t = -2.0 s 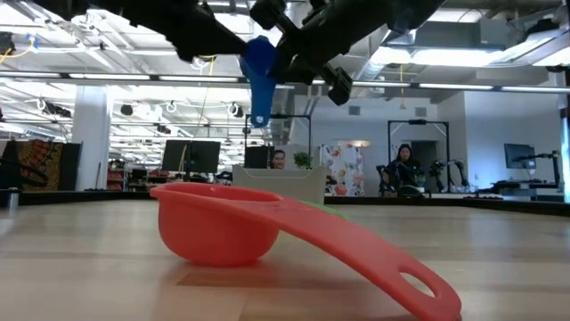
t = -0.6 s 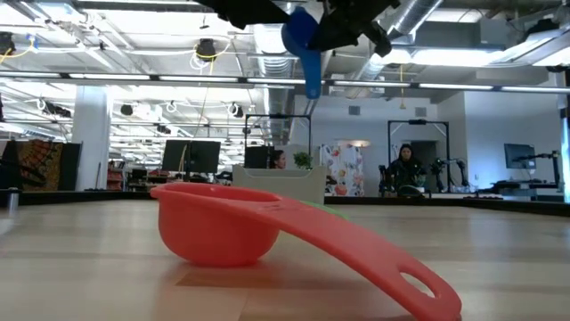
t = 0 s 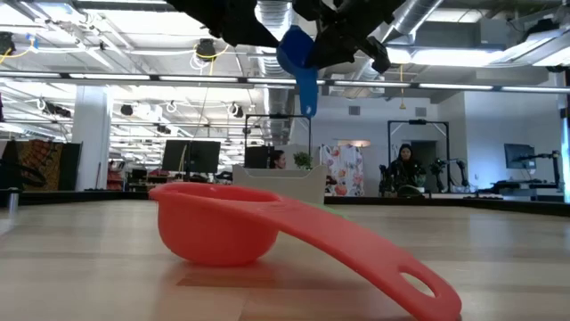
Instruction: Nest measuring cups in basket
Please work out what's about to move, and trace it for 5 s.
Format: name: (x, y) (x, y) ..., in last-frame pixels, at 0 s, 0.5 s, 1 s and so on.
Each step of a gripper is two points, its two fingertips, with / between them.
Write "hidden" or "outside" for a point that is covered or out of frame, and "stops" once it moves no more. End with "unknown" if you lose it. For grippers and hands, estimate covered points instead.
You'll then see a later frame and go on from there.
blue measuring cup: (299, 64) (299, 63) (295, 48) (290, 35) (285, 23) (276, 15) (271, 5) hidden (270, 2) (279, 13) (279, 15)
robot's left gripper: (280, 44)/(280, 44) (281, 46)/(282, 47) (275, 51)/(279, 57) (268, 59)/(273, 63) (278, 45)/(285, 45) (284, 42)/(285, 42) (282, 15)/(282, 15) outside outside outside outside
robot's right gripper: (303, 63)/(304, 64) (303, 63)/(305, 65) (301, 52)/(303, 54) (293, 33)/(295, 35) (290, 25)/(292, 28) (281, 14)/(285, 19) outside outside outside (284, 8)/(284, 9) (279, 8)/(279, 9)

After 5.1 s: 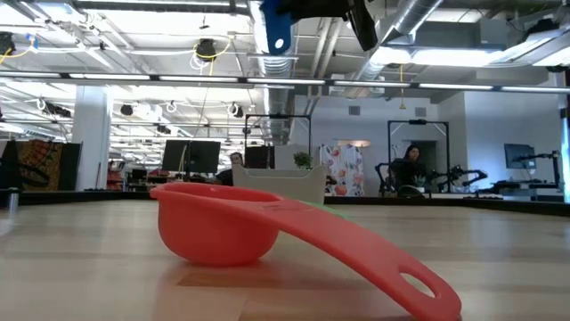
blue measuring cup: (278, 15) (276, 16) (274, 18) (251, 29) hidden hidden hidden hidden hidden hidden hidden
robot's left gripper: outside outside (277, 3)/(281, 3) (273, 3)/(273, 3) (189, 25)/(189, 25) outside outside outside outside outside outside
robot's right gripper: (278, 8)/(279, 9) (278, 7)/(278, 8) (276, 4)/(276, 4) outside outside/(302, 9) (298, 1)/(311, 24) (307, 21)/(321, 42) (308, 23)/(322, 44) (313, 31)/(327, 51) (316, 25)/(329, 47) outside/(354, 14)

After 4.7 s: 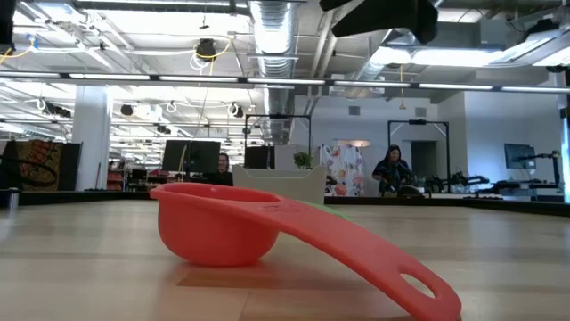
red measuring cup: (278, 237) (278, 237) (278, 237) (278, 237) (297, 239) (308, 240) (290, 241) (290, 241) (259, 193) (231, 133) (217, 70)
robot's left gripper: outside outside (35, 90)/(32, 83) (76, 104)/(75, 96) (82, 53)/(79, 40) (76, 64)/(73, 54) (108, 63)/(108, 54) (112, 62)/(114, 53) (116, 57)/(118, 47) (150, 71)/(154, 52) (183, 41)/(183, 11)
robot's right gripper: (322, 8)/(335, 34) outside/(362, 14) (327, 119)/(338, 128) (270, 154)/(283, 174) (215, 130)/(235, 163) (259, 232)/(272, 238) (276, 146)/(286, 154) (291, 174)/(316, 190) (293, 231)/(306, 235) (241, 118)/(246, 122) (207, 45)/(211, 51)

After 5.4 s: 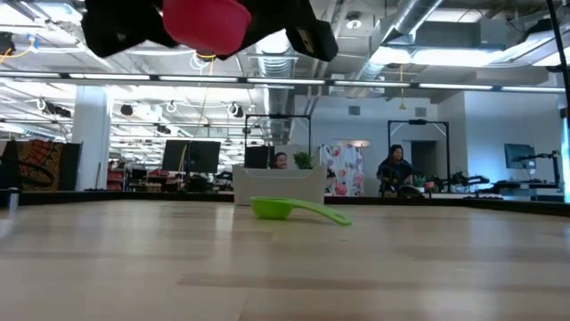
red measuring cup: (206, 20) (200, 17) (195, 15) (189, 12) (182, 4) (178, 0) hidden hidden hidden hidden hidden
robot's left gripper: (182, 36)/(183, 6) (155, 12)/outside outside outside outside outside outside outside outside outside outside
robot's right gripper: (214, 50)/(219, 56) (201, 36)/(207, 43) (195, 27)/(201, 35) (199, 34)/(205, 41) (176, 6)/(182, 14) outside/(173, 2) outside/(190, 26) outside/(191, 28) outside/(195, 34) outside/(195, 35) (112, 41)/(144, 88)

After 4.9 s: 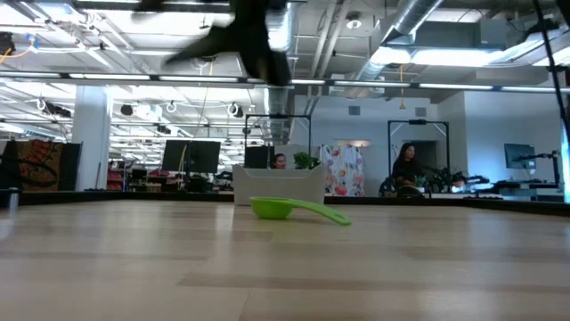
red measuring cup: hidden hidden hidden (14, 144) (7, 142) (3, 140) (19, 141) (25, 142) stops
green measuring cup: (290, 210) (290, 210) (290, 210) (290, 210) (290, 210) (290, 210) (290, 210) (290, 210) (290, 210) (290, 210) (274, 189)
robot's right gripper: (138, 4)/(169, 56) (43, 129)/(79, 163) (0, 133)/(39, 163) (54, 147)/(82, 166) (20, 128)/(51, 151) (19, 106)/(50, 131) (57, 143)/(83, 158) (51, 123)/(76, 140) (180, 102)/(197, 117) (269, 191)/(281, 194) (284, 209)/(294, 209)

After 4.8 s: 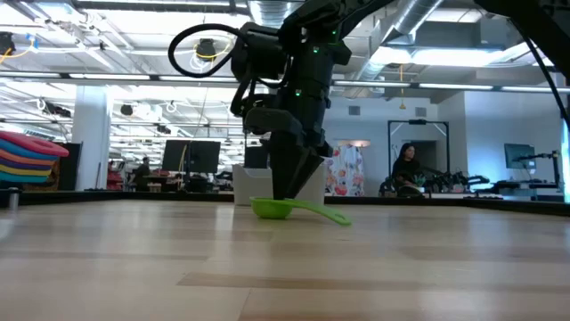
green measuring cup: (290, 210) (248, 158) (206, 107) (181, 68) (180, 50) (179, 39) (171, 33) (143, 26) (46, 39) hidden hidden
robot's left gripper: outside outside outside outside (162, 11)/outside (175, 28)/(181, 17) (171, 26)/(174, 21) (149, 25)/(149, 25) (16, 16)/(16, 16) outside outside
robot's right gripper: (278, 200)/(289, 201) (287, 212)/(291, 212) (242, 182)/(243, 183) (192, 68)/(194, 70) (188, 41)/(189, 42) (196, 44)/(198, 46) (189, 21)/(191, 24) (191, 10)/(201, 24) outside/(238, 25) outside/(247, 26) outside/(255, 23)

